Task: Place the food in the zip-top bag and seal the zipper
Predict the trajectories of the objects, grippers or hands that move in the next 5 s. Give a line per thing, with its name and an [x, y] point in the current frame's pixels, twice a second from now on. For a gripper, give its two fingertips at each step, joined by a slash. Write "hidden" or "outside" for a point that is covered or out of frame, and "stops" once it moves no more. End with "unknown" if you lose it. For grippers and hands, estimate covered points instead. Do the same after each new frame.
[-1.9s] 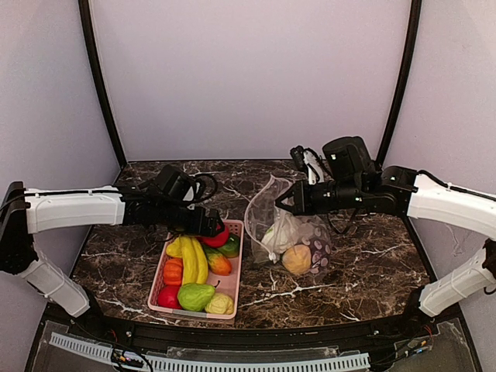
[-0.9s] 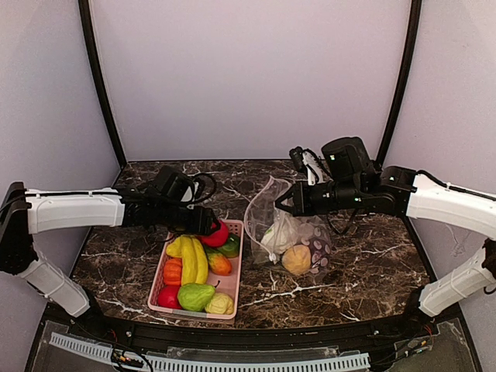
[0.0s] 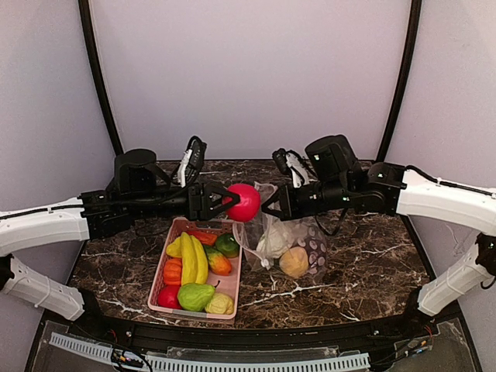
red apple: [243, 202] [243, 208] [248, 215] [256, 216] [257, 217] [253, 220] [250, 222] [250, 223] [250, 223] [267, 204] [284, 189]
clear zip-top bag: [281, 236] [277, 236] [277, 238] [277, 238] [278, 239] [279, 239] [279, 238] [277, 238] [277, 238] [276, 221] [277, 207]
white cauliflower: [275, 241] [272, 242] [269, 243] [269, 243] [270, 242] [271, 242] [272, 242] [273, 243] [273, 243] [277, 228] [282, 217]
pale orange fruit with leaves: [294, 262] [289, 264] [284, 267] [284, 267] [285, 268] [285, 268] [285, 269] [286, 269] [286, 269] [278, 257] [273, 247]
left gripper: [239, 199]/[236, 196] [243, 205]/[240, 201] [252, 211]/[249, 207] [257, 215]/[255, 209] [259, 213]/[257, 206] [259, 208]/[257, 202] [250, 209]/[248, 204] [230, 222]/[229, 218] [235, 226]/[234, 223] [250, 204]/[249, 201] [260, 186]/[260, 183]
right gripper: [261, 208]/[262, 206] [261, 210]/[262, 208] [257, 208]/[258, 205] [254, 208]/[255, 206] [254, 208]/[255, 205] [257, 206]/[258, 204] [259, 206]/[260, 203] [260, 206]/[260, 204] [260, 206]/[260, 204] [278, 188]/[279, 186] [294, 174]/[295, 171]

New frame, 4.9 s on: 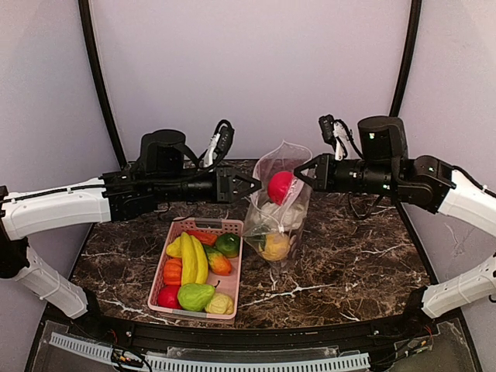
red apple: [284, 188] [290, 201] [297, 199] [294, 200] [291, 201] [290, 202] [289, 202] [289, 202] [289, 202] [288, 203] [284, 204]
yellow banana bunch: [194, 260] [194, 260] [194, 260] [194, 260] [194, 260] [195, 260] [195, 260] [190, 242] [189, 218] [208, 206] [236, 165]
clear zip-top bag: [277, 205] [275, 216] [280, 215] [278, 216] [276, 218] [276, 219] stops
white cauliflower: [282, 215] [281, 229] [291, 227] [289, 228] [287, 228] [287, 229] [286, 229] [286, 229] [286, 229] stops
pale orange fruit with leaves: [274, 246] [267, 256] [278, 254] [278, 255] [277, 256] stops
small orange pumpkin: [175, 271] [175, 271] [175, 271] [175, 271] [175, 271] [175, 272] [174, 273] [173, 264] [173, 256] [180, 264] [183, 267]
green-orange mango: [216, 260] [216, 260] [216, 260] [217, 261] [218, 262] [218, 262] [217, 262] [211, 266] [204, 270] [208, 270] [210, 270]
left gripper: [261, 186]/[260, 184] [256, 184]/[255, 182] [243, 188]/[241, 185] [223, 215]/[221, 211] [204, 241]/[201, 237] [198, 252]/[196, 247] [198, 256]/[196, 251] [192, 240]/[190, 235] [189, 216]/[187, 212] [204, 204]/[202, 201] [230, 166]/[227, 163]
right gripper: [294, 173]/[295, 170] [298, 178]/[298, 176] [295, 180]/[295, 177] [291, 182]/[291, 179] [287, 183]/[288, 181] [285, 184]/[286, 181] [284, 184]/[285, 181] [284, 184]/[284, 181] [283, 184]/[284, 182] [282, 186]/[283, 183] [277, 188]/[278, 186]

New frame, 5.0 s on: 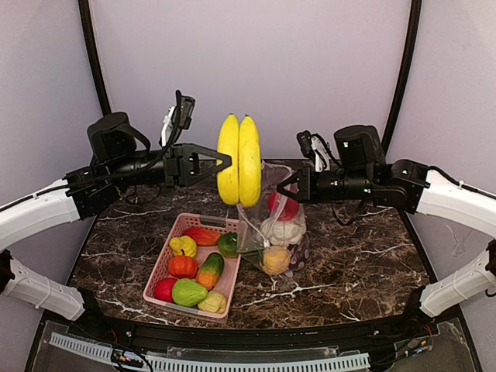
red apple: [284, 205] [284, 205] [282, 205] [286, 206] [288, 207] [287, 207] [286, 207] [286, 207] [286, 207] [287, 206] [295, 195]
yellow banana bunch: [239, 160] [257, 170] [263, 190] [264, 195] [264, 208] [267, 209] [264, 211] [261, 212] [261, 212] [263, 209] [270, 193]
clear zip-top bag: [273, 221] [273, 222] [271, 222] [275, 223] [278, 225] [279, 225] [278, 225] [277, 225] [277, 225] [278, 223] [279, 209]
white cauliflower: [282, 231] [282, 231] [281, 231] [286, 231] [291, 230] [291, 230] [291, 229] [291, 229] [291, 229] [291, 229] [292, 222]
pale orange fruit with leaves: [275, 260] [277, 260] [274, 260] [279, 260] [285, 259] [285, 258] [285, 259] [284, 259] [284, 259] [283, 258] [272, 246]
left gripper: [232, 162]/[229, 160] [251, 170]/[249, 168] [259, 189]/[257, 186] [263, 195]/[261, 192] [266, 208]/[265, 204] [270, 209]/[268, 204] [269, 199]/[265, 194] [244, 203]/[242, 199] [241, 215]/[239, 212] [247, 212]/[246, 209] [264, 182]/[263, 179]
right gripper: [277, 188]/[277, 186] [277, 186]/[277, 184] [279, 185]/[280, 183] [282, 185]/[283, 182] [283, 183]/[284, 181] [280, 185]/[281, 182] [279, 185]/[280, 183] [279, 185]/[280, 183] [279, 185]/[280, 183] [280, 184]/[280, 181] [288, 172]/[289, 170]

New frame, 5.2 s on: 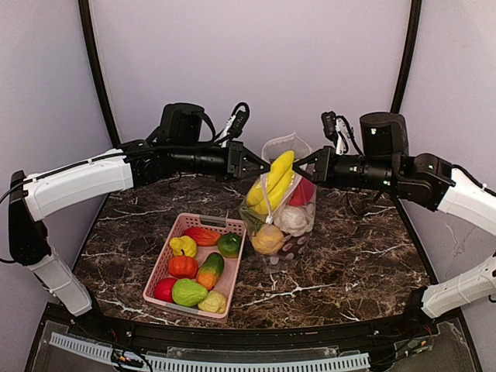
red apple: [299, 190] [294, 205] [297, 203] [295, 203] [297, 203] [301, 203] [303, 206] [296, 210] [285, 214] [284, 219] [284, 224]
yellow banana bunch: [273, 184] [270, 204] [271, 202] [270, 202] [273, 202] [278, 202] [280, 207] [273, 212] [262, 213] [259, 217] [257, 221]
clear zip-top bag: [280, 203] [278, 217] [281, 216] [281, 216] [282, 216] [285, 216] [288, 221] [282, 225] [271, 229] [265, 232] [262, 235]
white cauliflower: [293, 219] [291, 232] [292, 231] [292, 231] [294, 231] [298, 230] [301, 235] [294, 240] [283, 243] [279, 248] [277, 254]
pale orange fruit with leaves: [267, 239] [268, 253] [267, 250] [267, 250] [269, 250] [273, 251] [279, 257] [272, 262] [260, 266] [253, 269] [249, 274]
left gripper: [270, 168]/[270, 166] [273, 189]/[272, 186] [262, 215]/[260, 211] [275, 228]/[273, 223] [276, 222]/[275, 219] [277, 212]/[276, 209] [276, 199]/[276, 196] [267, 195]/[267, 192] [256, 191]/[256, 188] [249, 197]/[248, 194] [240, 203]/[239, 201]
right gripper: [293, 167]/[294, 164] [289, 180]/[290, 178] [290, 177]/[291, 174] [289, 177]/[290, 174] [290, 172]/[291, 170] [291, 165]/[293, 162] [288, 156]/[292, 152] [294, 160]/[299, 156] [307, 170]/[310, 166] [300, 191]/[305, 185] [269, 216]/[282, 198]

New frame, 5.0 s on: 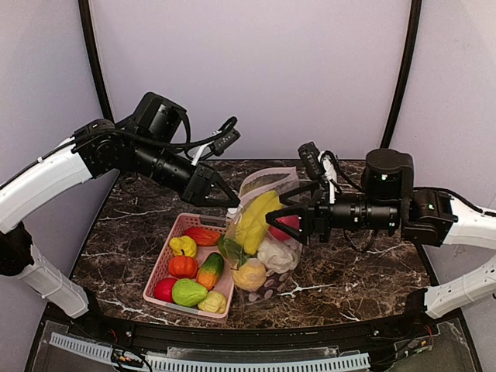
red apple: [284, 225] [281, 229] [282, 229] [284, 228] [284, 228] [284, 228] [284, 228] [284, 228] [286, 228] [284, 231] [283, 235]
yellow banana bunch: [257, 222] [255, 224] [256, 223] [257, 222] [257, 222] [257, 222] [257, 222] [258, 222] [258, 223] [258, 227] [257, 233]
clear zip-top bag: [262, 236] [261, 240] [261, 240] [262, 239] [262, 239] [262, 239] [262, 239] [262, 239] [263, 240] [262, 245] [261, 253]
white cauliflower: [277, 254] [274, 258] [274, 258] [274, 256] [274, 255] [274, 255] [274, 255] [275, 255] [276, 256] [275, 260] [274, 266]
pale orange fruit with leaves: [249, 274] [247, 277] [247, 275] [247, 273] [247, 272] [247, 272] [247, 272] [247, 272] [248, 274] [248, 280] [247, 286]
left gripper: [239, 204]/[239, 202] [239, 200]/[238, 197] [242, 196]/[240, 193] [232, 204]/[230, 198] [236, 203]/[234, 199] [237, 204]/[236, 200] [238, 206]/[237, 203] [238, 207]/[237, 204] [237, 207]/[236, 204] [232, 216]/[231, 213] [228, 223]/[228, 220]
right gripper: [266, 218]/[280, 198] [253, 226]/[266, 211] [255, 219]/[259, 213] [255, 214]/[257, 211] [254, 213]/[256, 210] [254, 212]/[256, 210] [254, 212]/[256, 210] [255, 209]/[265, 203] [259, 197]/[290, 180] [260, 184]/[274, 159] [248, 201]/[247, 180]

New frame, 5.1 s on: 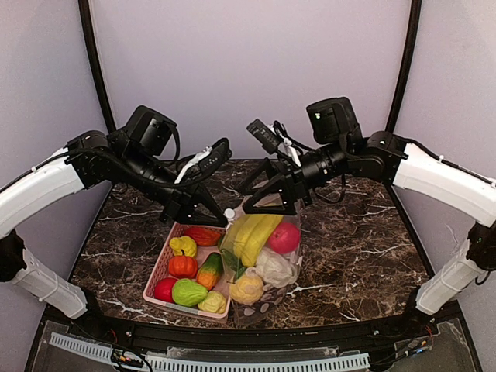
red apple: [283, 237] [284, 241] [284, 242] [286, 244] [287, 246] [288, 246] [288, 246] [289, 247] [290, 248] stops
yellow banana bunch: [257, 235] [257, 238] [257, 239] [259, 239] [261, 239] [262, 239] [262, 239] [264, 239] [265, 241] stops
clear zip-top bag: [260, 255] [260, 258] [260, 260] [261, 260] [262, 260] [263, 260] [263, 260] [264, 261] [265, 262] stops
white cauliflower: [274, 267] [274, 271] [274, 273] [274, 274] [274, 275] [274, 276] [274, 276] [274, 276] stops
left gripper: [228, 225]/[227, 222] [228, 226]/[227, 223] [228, 226]/[227, 223] [228, 222]/[227, 219] [227, 217]/[226, 214] [228, 215]/[227, 212] [228, 213]/[228, 211] [230, 214]/[229, 210] [233, 219]/[231, 211] [236, 225]/[234, 211] [238, 229]/[236, 212]
right gripper: [243, 208]/[239, 190] [237, 212]/[232, 199] [232, 214]/[227, 205] [230, 212]/[227, 205] [229, 210]/[227, 206] [229, 209]/[228, 206] [230, 208]/[229, 205] [234, 208]/[233, 205] [236, 211]/[235, 207] [238, 213]/[237, 210] [239, 215]/[239, 212]

